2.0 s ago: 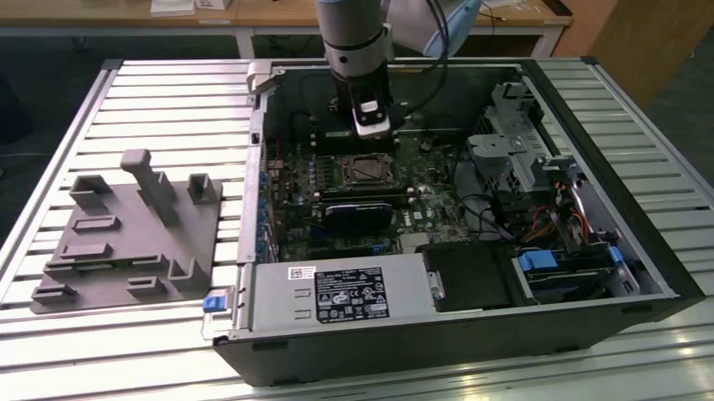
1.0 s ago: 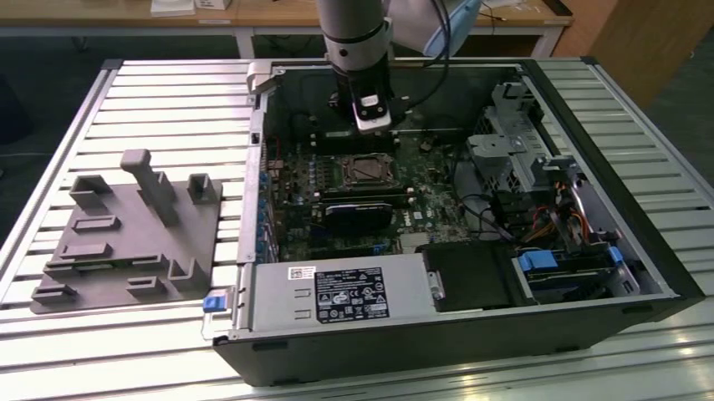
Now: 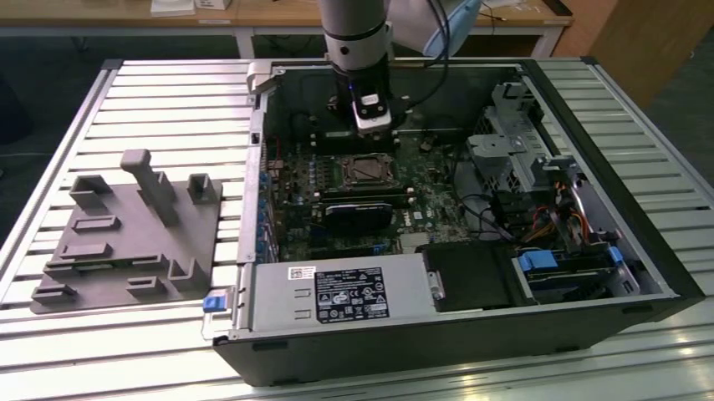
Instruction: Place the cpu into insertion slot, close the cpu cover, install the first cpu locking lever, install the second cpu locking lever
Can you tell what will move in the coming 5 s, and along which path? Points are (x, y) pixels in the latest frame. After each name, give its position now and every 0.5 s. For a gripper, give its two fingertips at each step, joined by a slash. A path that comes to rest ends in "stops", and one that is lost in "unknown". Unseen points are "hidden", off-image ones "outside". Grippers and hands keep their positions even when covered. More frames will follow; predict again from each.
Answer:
gripper: (372, 150)/(372, 150) (371, 155)/(371, 155) (371, 161)/(371, 161) (370, 166)/(369, 166) stops

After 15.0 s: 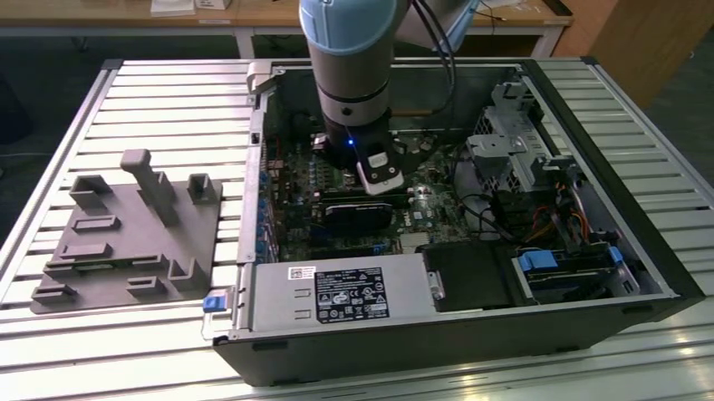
gripper: (362, 183)/(361, 183) (360, 184)/(360, 184) (358, 184)/(358, 184) (356, 185)/(355, 185) (353, 187)/(353, 187) (350, 189)/(350, 189) (348, 189)/(348, 189) stops

